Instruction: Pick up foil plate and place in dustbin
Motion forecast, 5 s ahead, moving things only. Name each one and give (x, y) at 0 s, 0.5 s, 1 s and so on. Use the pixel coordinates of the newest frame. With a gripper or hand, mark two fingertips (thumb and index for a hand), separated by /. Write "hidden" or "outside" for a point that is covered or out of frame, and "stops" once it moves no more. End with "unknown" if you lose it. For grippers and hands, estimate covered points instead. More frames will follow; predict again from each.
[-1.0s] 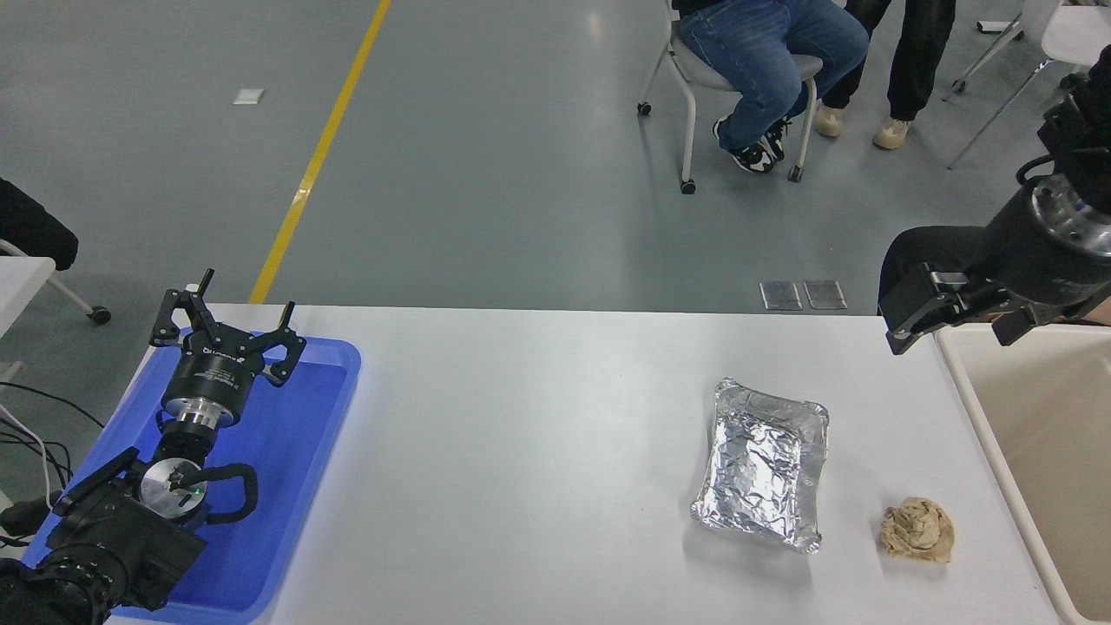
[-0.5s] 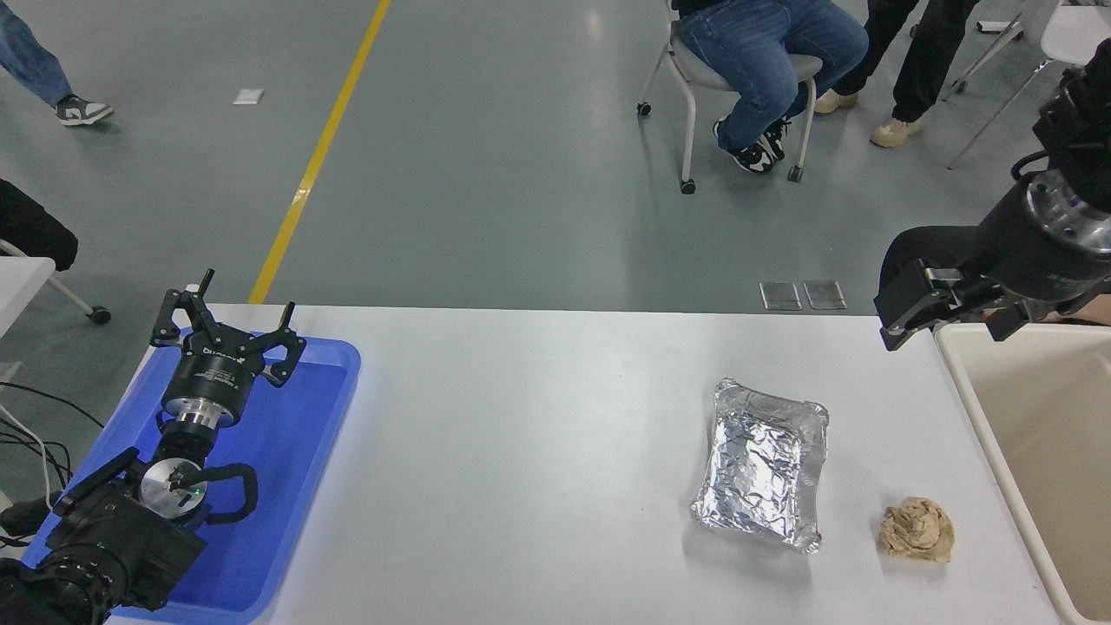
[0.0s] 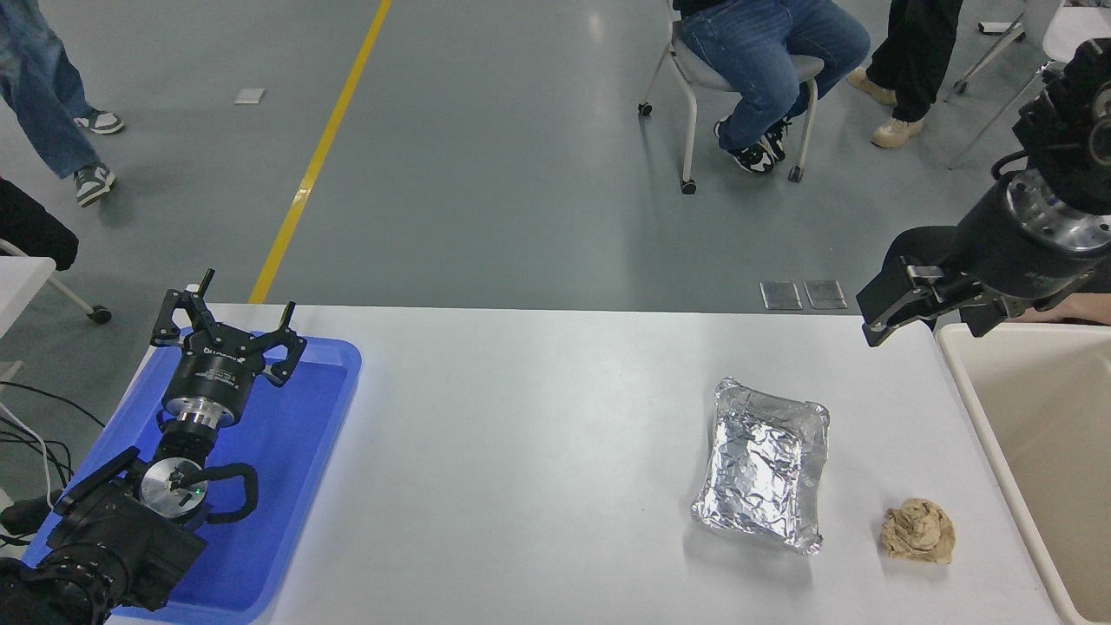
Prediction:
foil plate: (762, 465) (762, 465) (762, 465) (762, 465) (762, 465) (762, 465) (768, 468) (798, 463) (851, 407) (916, 346) (997, 316)
left hand (passer-by's own right): outside outside outside outside (167, 13)/(159, 23) (148, 8)/(140, 18) (135, 5)/(126, 15) (120, 13)/(112, 27) (110, 25)/(101, 43) (107, 39)/(96, 59) (99, 62)/(85, 84)
robot's right gripper: (878, 333)/(975, 325) (883, 340)/(971, 337) (814, 383)/(886, 384) (780, 438)/(846, 439) (787, 467)/(852, 468) (800, 476)/(844, 477) (819, 474)/(819, 474) (833, 448)/(833, 448) (899, 373)/(899, 373) (970, 293)/(970, 293) (1071, 274)/(1071, 274)

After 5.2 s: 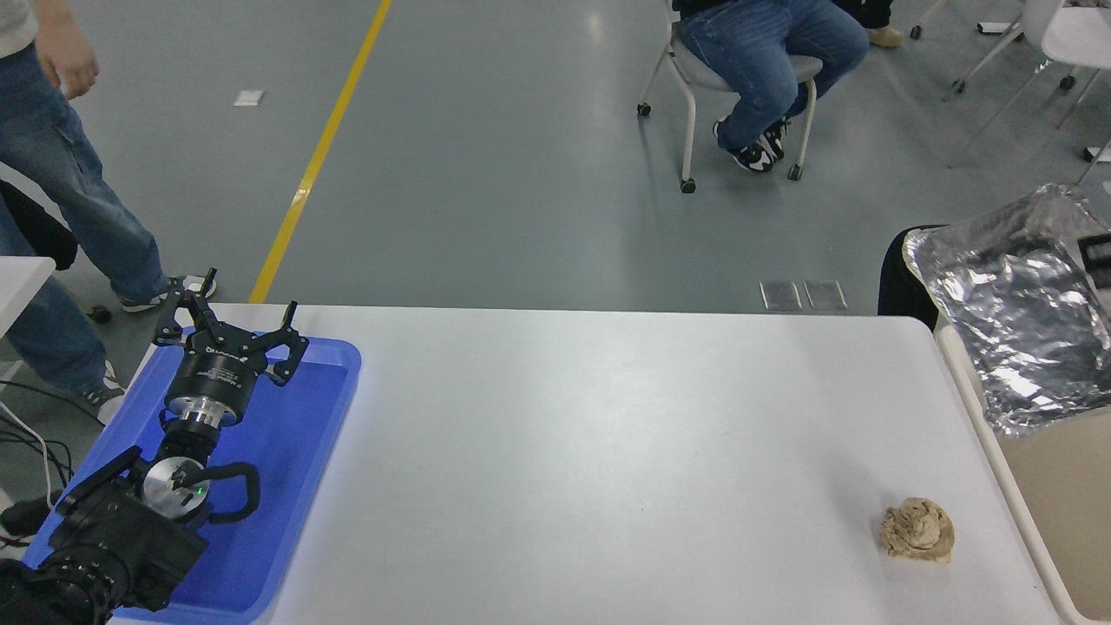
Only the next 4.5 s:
foil plate: (1031, 311) (1106, 346) (1109, 413) (1100, 483) hidden hidden hidden hidden hidden hidden
left hand (passer-by's own right): (95, 73)/(80, 95) (57, 181)/(49, 206) outside outside (40, 201)/(49, 224) (79, 195)/(89, 215) (97, 158)/(107, 182) (107, 140)/(114, 169) (155, 213)/(149, 239) (142, 212)/(134, 238)
left hand (passer-by's own left): outside outside outside outside outside outside outside (43, 181)/(52, 197) (97, 230)/(106, 245) (108, 231)/(120, 246)
robot's right gripper: outside outside outside outside outside (1000, 369)/(1082, 384) (879, 381)/(953, 380) (789, 374)/(867, 361) (768, 353)/(853, 337) (758, 327)/(848, 316)

